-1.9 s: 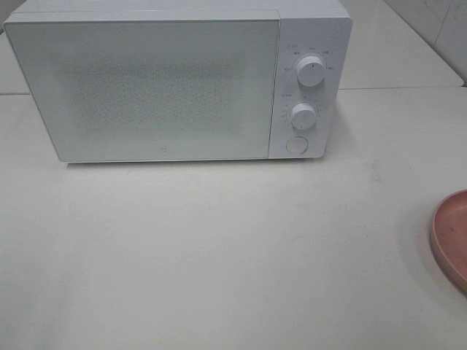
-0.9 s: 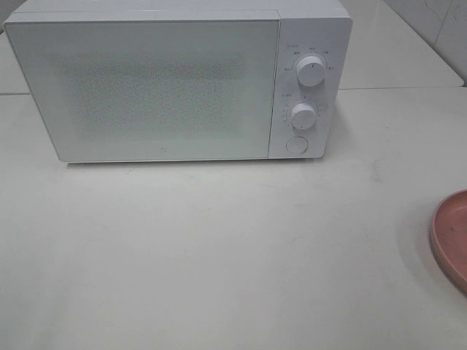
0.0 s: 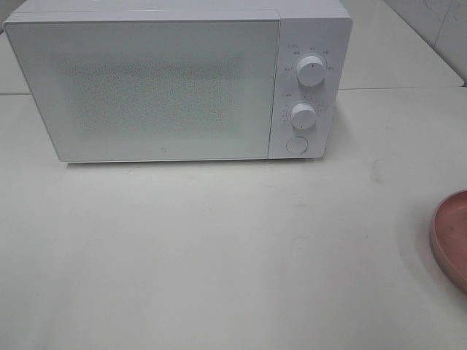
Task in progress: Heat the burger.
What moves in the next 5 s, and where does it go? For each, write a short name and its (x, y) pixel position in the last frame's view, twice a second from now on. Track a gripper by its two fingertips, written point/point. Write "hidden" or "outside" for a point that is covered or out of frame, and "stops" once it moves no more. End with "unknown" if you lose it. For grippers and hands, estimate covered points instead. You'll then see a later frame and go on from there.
black robot gripper: outside (447, 80)/(452, 79) (427, 76)/(434, 74) (393, 79)/(401, 77) (357, 98)/(363, 96) (325, 123)/(330, 121) (315, 137)/(320, 135) (325, 132)/(329, 128) (335, 146)/(337, 140) (330, 162)/(330, 156) (318, 164)/(318, 159)

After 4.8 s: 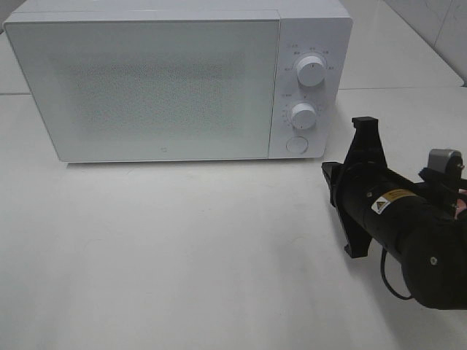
white microwave door: (152, 90) (152, 90) (152, 90) (152, 90) (152, 90) (152, 90) (152, 90) (134, 123) (102, 151) (91, 156) (91, 156)
black robot gripper: (325, 169)/(325, 164) (307, 156)/(308, 151) (294, 157)/(295, 152) (294, 153)/(294, 149) (293, 150)/(294, 146) (296, 148)/(297, 144) (295, 147)/(296, 143) (294, 147)/(295, 142) (294, 147)/(295, 142) (294, 147)/(295, 142) (293, 153)/(294, 148)

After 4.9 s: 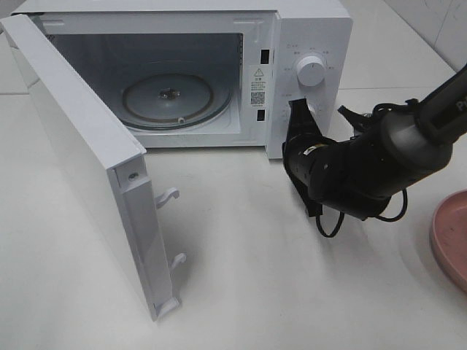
black robot gripper: (291, 149)/(291, 144) (301, 169)/(303, 165) (310, 189)/(316, 187) (349, 217)/(365, 211) (387, 234)/(414, 223) (416, 237)/(447, 222) (411, 250)/(447, 230) (404, 262)/(448, 235) (414, 262)/(452, 250) (435, 261)/(453, 251) (444, 265)/(457, 254)

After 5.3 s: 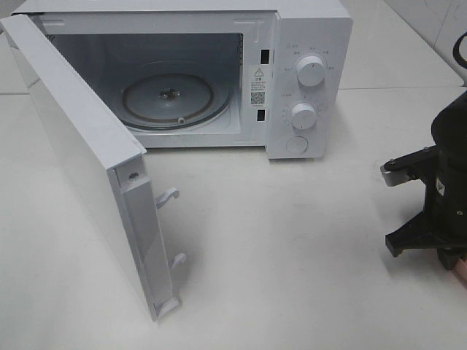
pink plate: (466, 242) hidden hidden (466, 198) (465, 195) (446, 191) (417, 189) (379, 191) (352, 187) (317, 184) (294, 186)
burger: hidden hidden hidden hidden (466, 163) (449, 161) (419, 157) (363, 152) (329, 151) (289, 150) (263, 157)
black robot gripper: (449, 268)/(460, 257) (451, 252)/(460, 242) (452, 236)/(460, 228) (457, 238)/(464, 228) (449, 236)/(454, 225) (436, 231)/(440, 219) (424, 225)/(427, 211) (396, 217)/(399, 203) (377, 213)/(380, 199) (350, 208)/(354, 195) (333, 207)/(337, 194)

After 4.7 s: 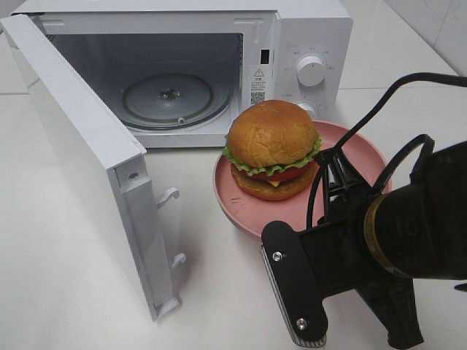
pink plate: (302, 183) (289, 188) (283, 174) (265, 156) (257, 152) (233, 142) (208, 132) (190, 123) (177, 114) (170, 102) (168, 93)
burger: (272, 150) (257, 162) (252, 145) (234, 129) (228, 122) (207, 114) (186, 105) (170, 98) (159, 92) (153, 80) (154, 70)
black robot gripper: (339, 206)/(342, 192) (329, 209)/(333, 195) (333, 190)/(338, 176) (319, 168)/(324, 154) (313, 160)/(318, 147) (284, 151)/(289, 138) (256, 141)/(260, 130) (235, 133)/(239, 121) (220, 123)/(223, 113) (207, 112)/(210, 102) (199, 105)/(202, 95)

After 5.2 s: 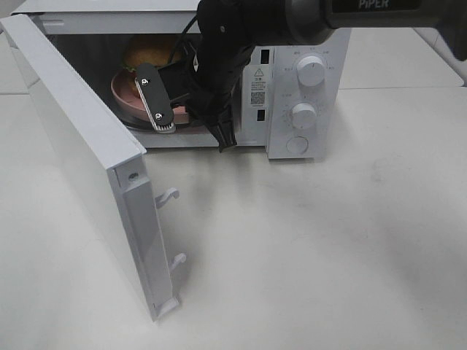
black robot gripper: (196, 103)/(199, 93) (192, 104)/(195, 95) (190, 108)/(194, 96) (190, 113)/(195, 92) (192, 125)/(200, 84) (202, 133)/(211, 80) (215, 134)/(225, 77) (229, 136)/(239, 74) (253, 140)/(267, 73) (277, 144)/(294, 72) (302, 156)/(324, 79)

